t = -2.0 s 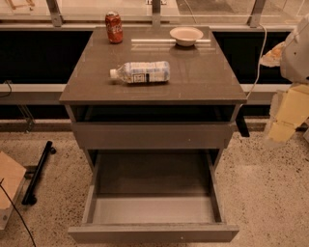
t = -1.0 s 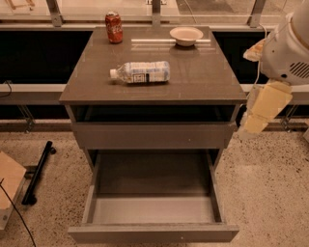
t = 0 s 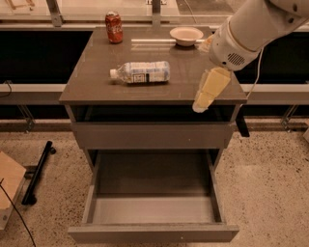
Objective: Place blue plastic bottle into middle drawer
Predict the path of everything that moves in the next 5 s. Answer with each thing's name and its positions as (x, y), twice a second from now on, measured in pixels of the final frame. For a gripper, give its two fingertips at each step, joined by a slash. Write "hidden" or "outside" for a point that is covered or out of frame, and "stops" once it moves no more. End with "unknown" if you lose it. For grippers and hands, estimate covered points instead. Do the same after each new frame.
robot gripper with yellow fingers: (198, 110)/(199, 48) (187, 105)/(190, 44) (177, 101)/(181, 41) (167, 97)/(172, 38) (160, 94)/(165, 39) (156, 91)/(161, 40) (153, 88)/(157, 41) (148, 88)/(152, 46) (144, 89)/(148, 52) (142, 88)/(145, 58) (141, 84)/(143, 65)

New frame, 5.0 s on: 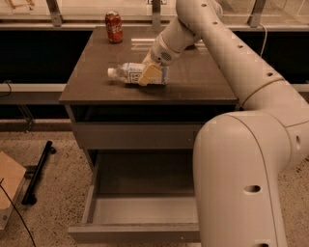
clear plastic bottle with blue and white label: (140, 74) (145, 67) (150, 69) (160, 89) (166, 113) (162, 129) (159, 139) (159, 148) (158, 157) (157, 159) (156, 167)
robot gripper with yellow fingers: (141, 84)/(143, 65) (147, 79)/(148, 58) (153, 82)/(153, 57) (162, 103)/(162, 77) (168, 128)/(168, 101) (163, 142)/(164, 117) (160, 152)/(162, 128) (159, 161)/(161, 137) (158, 169)/(160, 147) (157, 171)/(159, 149) (157, 178)/(159, 157)

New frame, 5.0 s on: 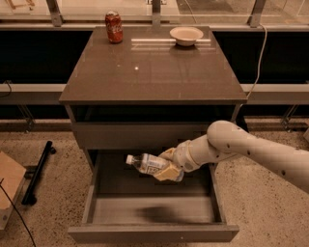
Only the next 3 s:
clear plastic bottle with blue and white label: (156, 167) (156, 177) (156, 184) (158, 190) (159, 195) (160, 198) (161, 201)
robot gripper with yellow fingers: (157, 178)/(159, 157) (157, 187)/(159, 167) (157, 194)/(159, 175) (158, 200)/(160, 181) (159, 204)/(161, 186) (159, 206)/(162, 189) (160, 209)/(163, 192)

